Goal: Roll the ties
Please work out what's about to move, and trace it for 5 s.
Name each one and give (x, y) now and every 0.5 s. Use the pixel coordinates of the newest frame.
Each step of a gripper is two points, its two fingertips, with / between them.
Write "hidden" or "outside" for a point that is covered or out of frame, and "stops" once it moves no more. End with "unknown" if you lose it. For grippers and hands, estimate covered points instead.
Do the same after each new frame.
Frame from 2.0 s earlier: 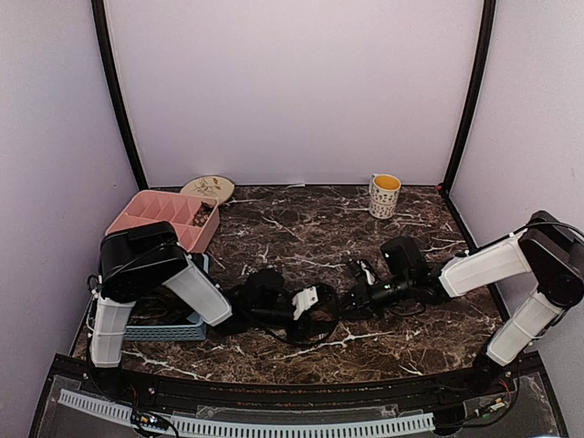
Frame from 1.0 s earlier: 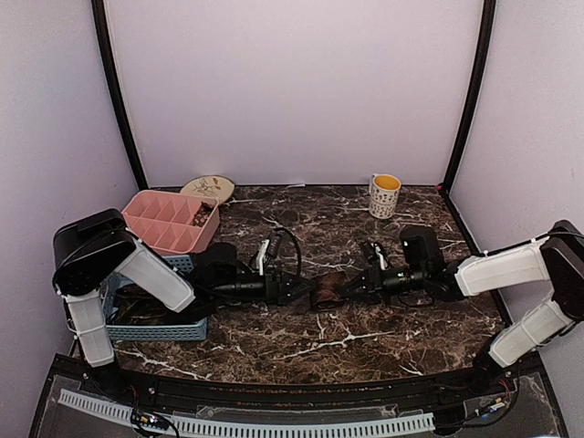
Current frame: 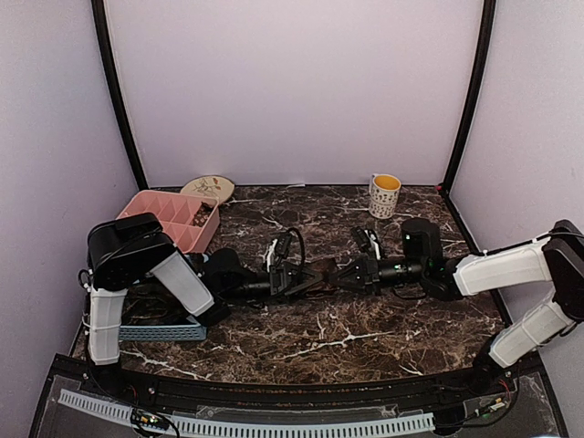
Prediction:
rolled brown tie: (320, 278) (316, 279) (309, 273) (297, 263) (227, 200) (174, 217) (164, 224) (178, 224) (191, 224) (187, 210) (178, 196)
left gripper: (322, 279)/(318, 273) (323, 283)/(319, 272) (317, 279)/(312, 267) (306, 266)/(302, 258) (236, 204)/(234, 195) (178, 224)/(182, 218) (166, 233)/(173, 227) (179, 233)/(186, 227) (192, 233)/(199, 227) (189, 219)/(196, 214) (181, 205)/(188, 199)
right gripper: (329, 276)/(331, 283) (327, 278)/(328, 285) (331, 273)/(336, 282) (337, 263)/(349, 278) (341, 264)/(354, 278) (339, 266)/(353, 281) (338, 267)/(352, 283) (338, 267)/(352, 282) (338, 267)/(352, 282) (338, 261)/(351, 277) (340, 253)/(351, 270)

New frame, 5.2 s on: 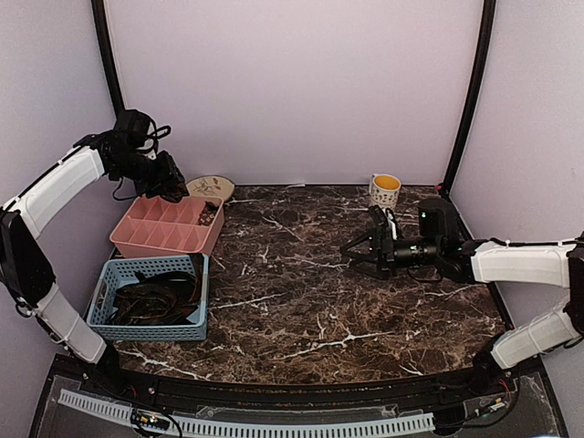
rolled brown tie: (174, 190) (179, 209) (183, 227) (182, 232) (180, 233) (175, 238) (173, 239) (173, 239) (176, 237) (176, 236) hidden
left gripper: (177, 198)/(184, 192) (182, 218)/(189, 211) (187, 237)/(193, 231) (185, 242)/(192, 235) (183, 243)/(189, 237) (175, 246)/(182, 241) (171, 247)/(179, 242) (170, 247)/(183, 238) (163, 207)/(192, 180) (209, 149)/(216, 134) (256, 223)/(268, 203)
right gripper: (340, 249)/(350, 266) (339, 251)/(350, 269) (338, 254)/(349, 271) (337, 255)/(349, 272) (337, 255)/(349, 272) (337, 255)/(349, 273) (338, 255)/(349, 272) (339, 254)/(350, 272) (340, 251)/(352, 268) (346, 222)/(356, 232) (358, 240)/(368, 249)

